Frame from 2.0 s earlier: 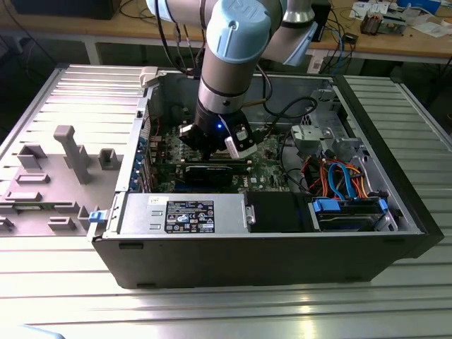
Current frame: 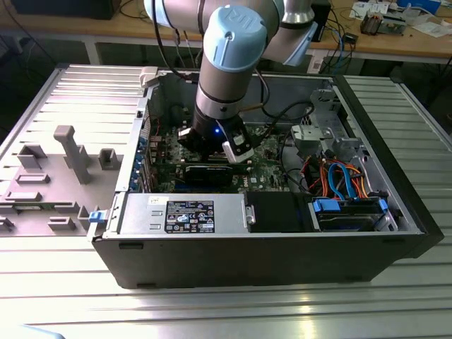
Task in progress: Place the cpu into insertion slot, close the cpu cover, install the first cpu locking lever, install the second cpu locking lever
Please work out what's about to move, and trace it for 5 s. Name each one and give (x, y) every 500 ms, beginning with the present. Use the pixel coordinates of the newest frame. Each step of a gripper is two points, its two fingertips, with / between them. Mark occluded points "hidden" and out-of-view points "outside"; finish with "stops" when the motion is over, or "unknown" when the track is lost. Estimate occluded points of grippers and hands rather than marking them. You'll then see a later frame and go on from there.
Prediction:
gripper: (205, 159)/(204, 159) (203, 159)/(203, 159) (202, 158)/(202, 158) (202, 158)/(202, 158) (202, 157)/(202, 157) (202, 158)/(202, 158) (202, 158)/(202, 158) (202, 159)/(202, 159) (202, 158)/(202, 158) (202, 154)/(202, 154) (202, 150)/(202, 150)

